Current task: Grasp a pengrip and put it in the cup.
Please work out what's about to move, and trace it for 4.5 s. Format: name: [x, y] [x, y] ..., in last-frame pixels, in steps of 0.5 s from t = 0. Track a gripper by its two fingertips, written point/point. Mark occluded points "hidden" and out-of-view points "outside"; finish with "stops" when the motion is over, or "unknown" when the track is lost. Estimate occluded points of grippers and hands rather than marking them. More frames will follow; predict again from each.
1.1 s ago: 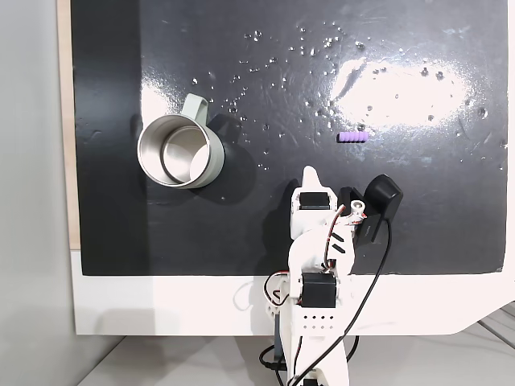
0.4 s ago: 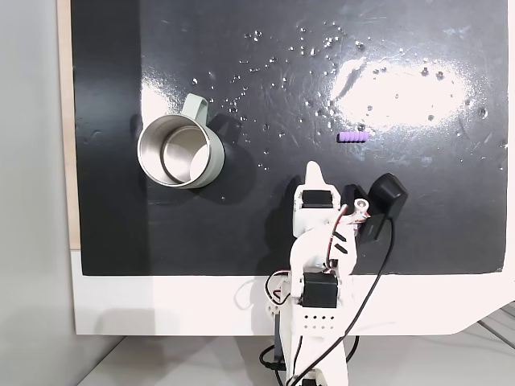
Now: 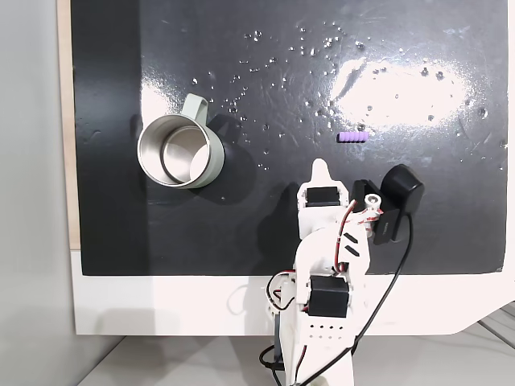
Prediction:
gripper: [323, 166]/[323, 166] [352, 146]/[352, 146] [379, 128]/[379, 127] [365, 134]/[365, 134] [360, 140]/[368, 115] [351, 150]/[357, 129] [352, 145]/[352, 145] [348, 124]/[349, 123] [309, 106]/[309, 105] [220, 124]/[219, 123]

